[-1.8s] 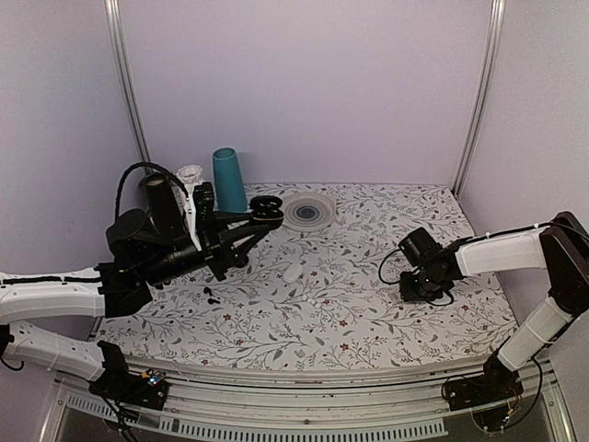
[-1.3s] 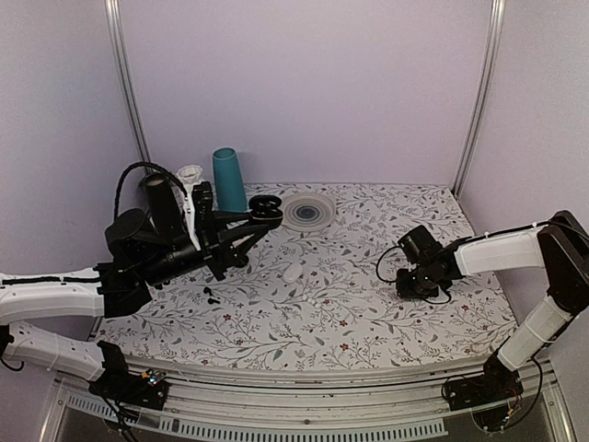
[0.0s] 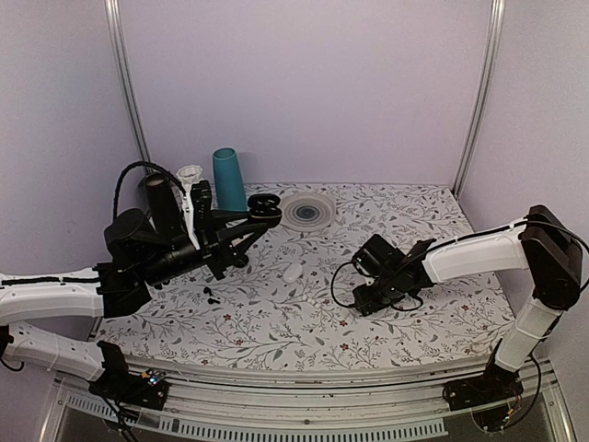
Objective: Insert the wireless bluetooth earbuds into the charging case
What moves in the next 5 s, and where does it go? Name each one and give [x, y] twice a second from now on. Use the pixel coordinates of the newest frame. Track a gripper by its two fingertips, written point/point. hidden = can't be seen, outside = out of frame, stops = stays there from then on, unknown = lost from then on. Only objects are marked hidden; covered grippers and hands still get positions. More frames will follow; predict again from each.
black charging case: [264, 207] [264, 207] [264, 207] [264, 207] [263, 209] [263, 209] [263, 209] [263, 209] [264, 210] [271, 215] [283, 223]
robot's left gripper: [261, 217]/[265, 225] [261, 217]/[265, 225] [261, 217]/[265, 225] [261, 217]/[265, 225] [260, 219]/[264, 227] [260, 219]/[264, 227] [260, 219]/[264, 227] [260, 219]/[264, 227] [261, 218]/[265, 226] [264, 222]/[269, 228] [279, 231]/[283, 237]
robot's right gripper: [358, 305]/[376, 298] [365, 304]/[384, 299] [359, 301]/[373, 300] [350, 299]/[361, 299] [352, 302]/[363, 301] [350, 301]/[360, 299] [352, 302]/[361, 300] [352, 302]/[357, 301] [354, 300]/[359, 299] [348, 259]/[353, 259] [342, 211]/[347, 212]

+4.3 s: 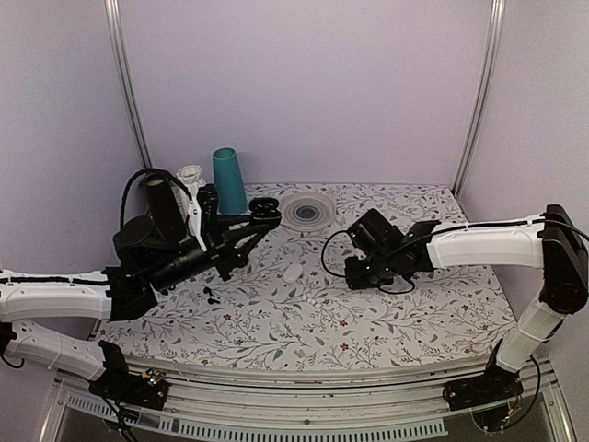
black charging case: [265, 211] [277, 220] [290, 227] [297, 227] [301, 228] [300, 227] [300, 227] stops
black earbud: hidden [347, 226] [327, 220] hidden hidden hidden hidden hidden hidden hidden hidden
robot's left gripper: [262, 220]/[266, 227] [273, 228]/[278, 234] [287, 237]/[291, 244] [294, 232]/[298, 238] [299, 234]/[302, 241] [299, 233]/[303, 240] [299, 234]/[302, 240] [298, 233]/[302, 240] [295, 229]/[299, 235] stops
robot's right gripper: [350, 279]/[355, 279] [347, 232]/[352, 232] [324, 208]/[328, 208] [300, 206]/[305, 206] [294, 204]/[299, 204] [290, 210]/[294, 209] stops

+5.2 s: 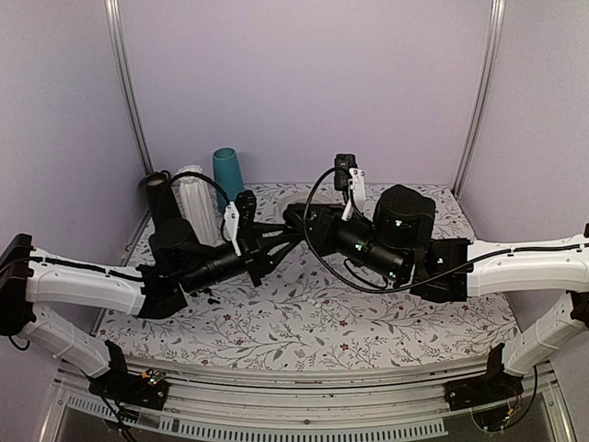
black charging case: [296, 224] [296, 223] [295, 221] [294, 219] [294, 218] [293, 217] [291, 211] [299, 227] [304, 239] [305, 242] [305, 245]
robot's left gripper: [294, 229]/[298, 235] [294, 229]/[298, 235] [293, 227]/[297, 233] [292, 226]/[297, 232] [292, 226]/[296, 232] [292, 225]/[296, 231] [289, 219]/[293, 226] [295, 237]/[297, 246] [300, 245]/[300, 255] stops
robot's right gripper: [289, 211]/[294, 210] [289, 211]/[294, 211] [289, 210]/[295, 210] [289, 212]/[295, 212] [289, 215]/[298, 214] [290, 216]/[303, 215] [305, 202]/[321, 202] [335, 185]/[345, 185] [311, 233]/[316, 228] [308, 235]/[309, 228] [315, 227]/[316, 219]

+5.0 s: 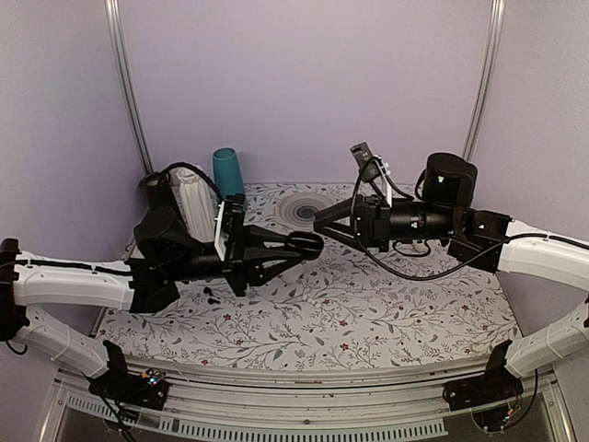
black charging case: [305, 245] [308, 239] [308, 225] [307, 223] [306, 223] [307, 222] [309, 224] [332, 225] [379, 222] [394, 235] [393, 239]
robot's left gripper: [300, 244]/[300, 254] [304, 239]/[304, 247] [305, 228]/[304, 234] [303, 225]/[303, 231] [303, 224]/[303, 229] [305, 224]/[305, 228] [302, 213]/[304, 227] [286, 205]/[295, 224] [277, 199]/[289, 215] [274, 196]/[286, 211] [272, 194]/[284, 208]
robot's right gripper: [315, 227]/[316, 219] [326, 224]/[324, 213] [321, 228]/[320, 217] [317, 225]/[318, 219] [314, 224]/[315, 220] [312, 226]/[313, 221] [312, 226]/[313, 223] [336, 221]/[339, 220] [387, 213]/[391, 216] [397, 241]/[401, 244] [394, 236]/[398, 240]

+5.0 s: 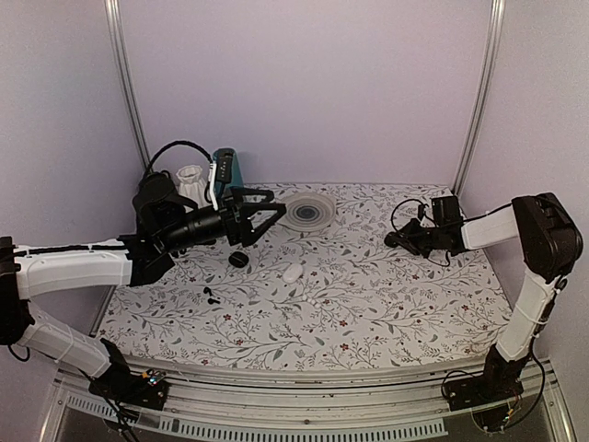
white charging case: [293, 273] [293, 273] [293, 273] [293, 273] [293, 273] hidden hidden hidden [306, 236] [319, 236] [321, 239]
robot's left gripper: [272, 194]/[284, 207] [273, 195]/[284, 208] [272, 195]/[283, 208] [267, 202]/[284, 211] [271, 239]/[297, 249] [281, 253]/[302, 264] [283, 269]/[300, 279] [289, 271]/[300, 277] [302, 236]/[312, 245] [318, 233]/[326, 248] [320, 230]/[329, 247]
robot's right gripper: [394, 236]/[398, 240] [393, 240]/[397, 244] [393, 241]/[403, 249] [402, 224]/[419, 235] [401, 215]/[424, 227] [417, 194]/[438, 205] [421, 186]/[442, 196] [413, 193]/[431, 201] [378, 211]/[393, 218] [341, 215]/[354, 219] [330, 226]/[341, 228]

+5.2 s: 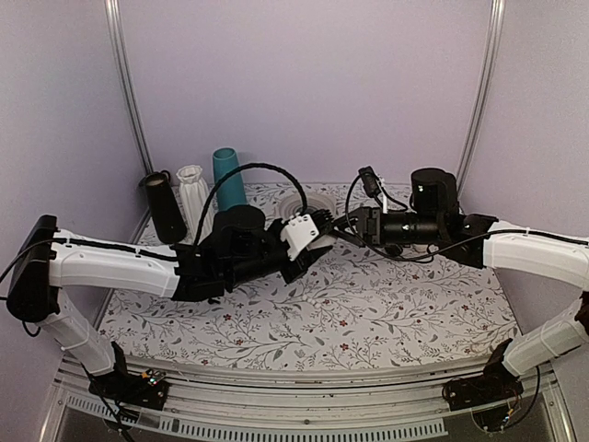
white charging case: [320, 239] [321, 239] [326, 214] [332, 190] [331, 180] [325, 183] [320, 195] [319, 209] [318, 217] stops
robot's left gripper: [320, 230]/[329, 247] [319, 229]/[329, 246] [313, 220]/[335, 256] [294, 196]/[310, 216] [309, 187]/[311, 198] [303, 182]/[303, 189] [311, 184]/[308, 194] [320, 214]/[316, 220] [320, 218]/[317, 224] [320, 219]/[318, 223] [311, 195]/[310, 195]
robot's right gripper: [327, 229]/[337, 230] [324, 235]/[328, 235] [327, 218]/[330, 219] [340, 192]/[341, 192] [342, 178]/[342, 176] [332, 182]/[332, 180] [324, 190]/[325, 186] [324, 210]/[325, 205] [323, 215]/[324, 210] [324, 215]/[326, 210] [331, 215]/[343, 207]

